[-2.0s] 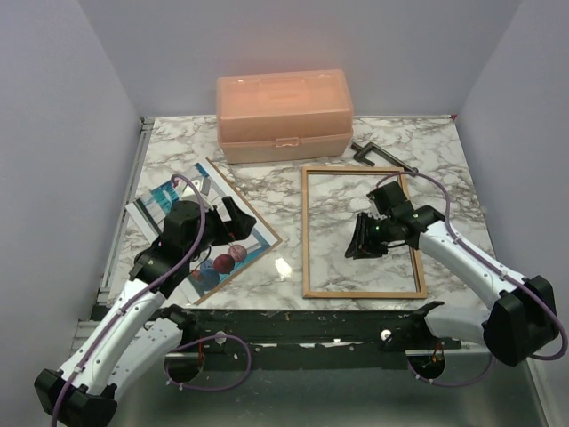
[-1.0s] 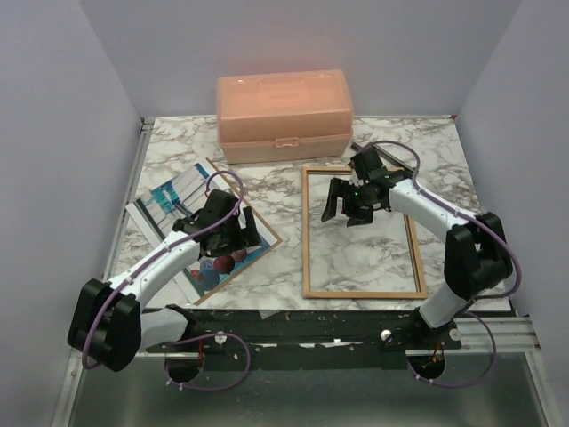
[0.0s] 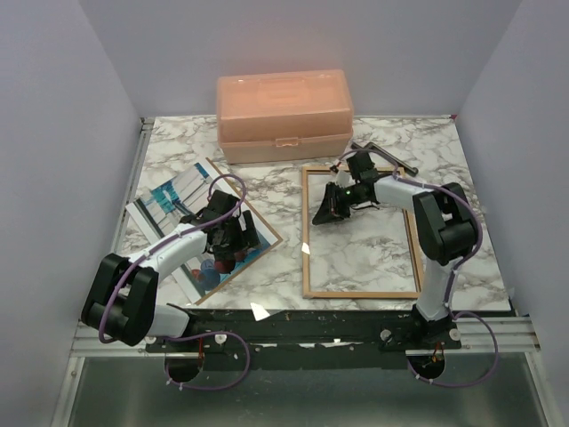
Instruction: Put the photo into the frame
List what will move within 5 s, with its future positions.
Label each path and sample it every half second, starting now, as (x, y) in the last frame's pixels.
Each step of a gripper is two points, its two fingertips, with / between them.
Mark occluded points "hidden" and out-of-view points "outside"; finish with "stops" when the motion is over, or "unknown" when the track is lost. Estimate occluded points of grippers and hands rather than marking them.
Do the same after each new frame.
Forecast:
wooden picture frame: (361, 230) (361, 230) (361, 230) (361, 230) (361, 230) (361, 230) (361, 230) (361, 230) (359, 230) (356, 231) (348, 236)
clear pane: (298, 246) (300, 256) (303, 265) (303, 265) (304, 264) (312, 249) (332, 213) (356, 178) (376, 168) (381, 176) (374, 189)
robot's left gripper: (237, 256)/(261, 246) (244, 252)/(267, 243) (248, 251)/(270, 242) (250, 250)/(271, 242) (252, 250)/(273, 242) (253, 250)/(274, 243) (257, 245)/(279, 240) (275, 246)/(297, 242) (294, 248)/(315, 248) (301, 252)/(302, 252) (292, 258)/(294, 258)
robot's right gripper: (313, 222)/(315, 223) (330, 246)/(334, 248) (337, 247)/(355, 253) (340, 253)/(355, 260) (335, 254)/(338, 257) (336, 245)/(336, 245) (346, 205)/(347, 205) (383, 173)/(383, 173) (402, 172)/(402, 172) (402, 175)/(402, 176) (392, 185)/(392, 185)

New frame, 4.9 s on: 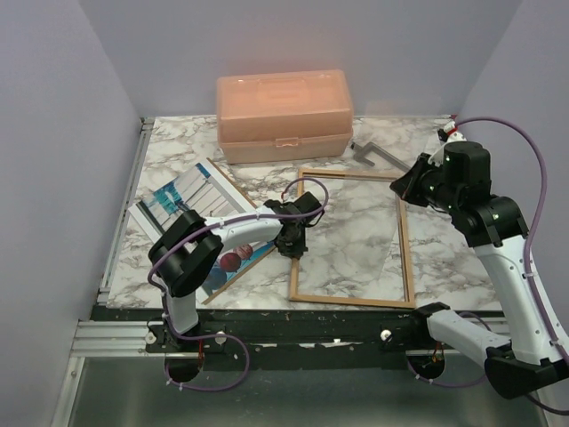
wooden picture frame: (351, 235) (340, 239) (337, 240) (337, 240) (337, 239) (334, 237) (325, 237) (318, 238) stops
clear pane: (377, 188) (365, 193) (357, 196) (353, 196) (352, 196) (352, 196) (349, 196) (341, 199) (328, 207) (319, 218) (316, 232)
robot's left gripper: (295, 256)/(297, 256) (281, 264)/(283, 264) (273, 259)/(288, 258) (270, 253)/(284, 251) (281, 259)/(284, 259) (280, 255)/(284, 255) (268, 253)/(272, 253) (255, 254)/(274, 253) (249, 248)/(267, 245) (246, 252)/(259, 249) (251, 253)/(260, 251)
robot's right gripper: (394, 184)/(395, 184) (382, 188)/(382, 188) (375, 190)/(375, 190) (371, 187)/(371, 187) (371, 187)/(371, 187) (371, 188)/(371, 188) (368, 189)/(369, 189) (364, 189)/(364, 189) (352, 192)/(352, 192) (343, 196)/(343, 196) (342, 210)/(343, 210)

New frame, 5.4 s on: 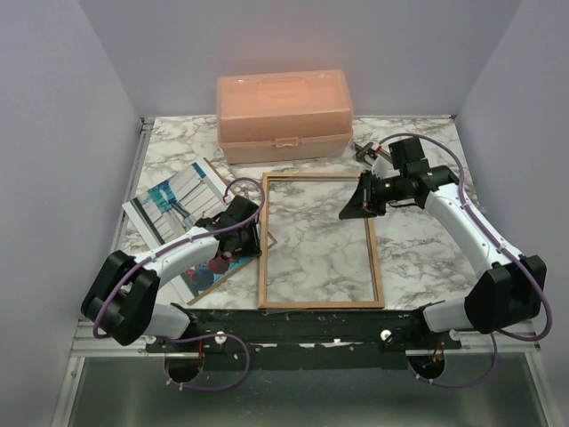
clear pane: (316, 242) (316, 237) (317, 232) (317, 228) (317, 228) (318, 229) (318, 229) (317, 229) (318, 232) (319, 234) (320, 236)
robot's right gripper: (342, 215)/(342, 215) (341, 214)/(341, 214) (337, 205)/(337, 205) (335, 199)/(335, 200) (335, 200)/(336, 200) (337, 201)/(337, 201) (337, 202)/(337, 202) (336, 201)/(336, 201) (337, 208)/(337, 208) (338, 212)/(338, 212) (341, 217)/(341, 217)

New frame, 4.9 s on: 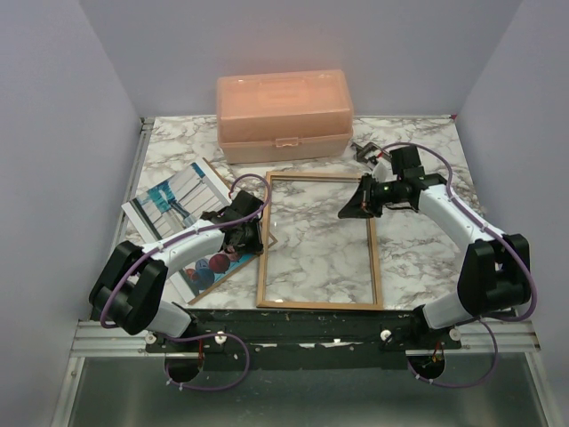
wooden picture frame: (320, 238) (320, 238) (320, 238) (321, 238) (321, 238) (322, 238) (322, 238) (324, 238) (329, 237) (330, 237) (335, 238)
clear pane: (320, 236) (320, 238) (320, 238) (321, 238) (321, 238) (322, 238) (322, 238) (324, 238) (329, 237) (330, 237) (335, 238)
robot's left gripper: (255, 251)/(261, 250) (255, 251)/(261, 250) (256, 251)/(262, 250) (257, 250)/(262, 249) (258, 249)/(263, 249) (258, 249)/(263, 248) (258, 249)/(263, 248) (258, 249)/(266, 248) (265, 252)/(277, 249) (272, 254)/(280, 252) (278, 256)/(282, 255)
robot's right gripper: (339, 215)/(340, 215) (344, 225)/(345, 225) (341, 227)/(349, 231) (337, 228)/(356, 237) (337, 230)/(359, 240) (343, 229)/(367, 237) (347, 230)/(373, 238) (349, 225)/(375, 233) stops

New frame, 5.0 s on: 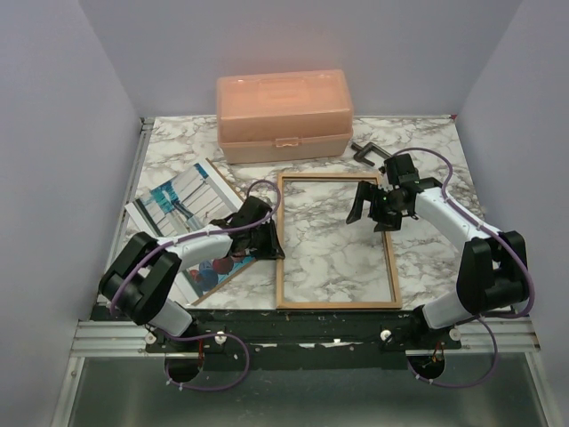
robot's left gripper: (279, 256)/(284, 255) (287, 256)/(291, 254) (282, 249)/(299, 245) (262, 246)/(279, 239) (236, 242)/(249, 233) (213, 252)/(230, 242) (210, 264)/(225, 255) stops
robot's right gripper: (349, 221)/(375, 229) (348, 221)/(374, 229) (347, 220)/(372, 228) (333, 219)/(357, 228) (295, 232)/(319, 237) (266, 234)/(289, 237) (259, 237)/(280, 240) (255, 234)/(276, 237) (255, 235)/(276, 237) (249, 237)/(269, 240) (251, 244)/(260, 248)

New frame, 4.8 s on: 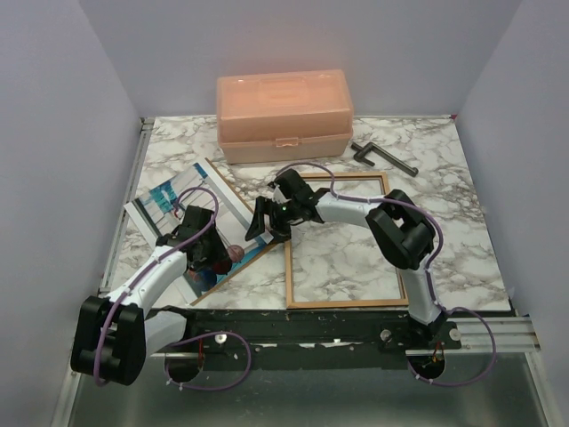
printed photo: (196, 227) (197, 227) (219, 233) (263, 254) (269, 256) (269, 256) (269, 256) (283, 233) (319, 187) (332, 199) (345, 210)
robot's left gripper: (213, 263)/(226, 256) (214, 260)/(230, 252) (215, 242)/(234, 234) (218, 243)/(236, 234) (219, 243)/(237, 235) (221, 245)/(239, 236) (223, 244)/(242, 236) (224, 242)/(243, 234) (225, 241)/(243, 234) (225, 241)/(244, 234) (228, 239)/(247, 230)
robot's right gripper: (247, 240)/(264, 245) (257, 248)/(258, 249) (275, 249)/(275, 249) (320, 284)/(327, 285) (320, 265)/(345, 266) (316, 246)/(336, 250) (310, 259)/(320, 263) (315, 249)/(315, 249) (360, 176)/(360, 176) (375, 186)/(375, 186) (333, 233)/(333, 233)

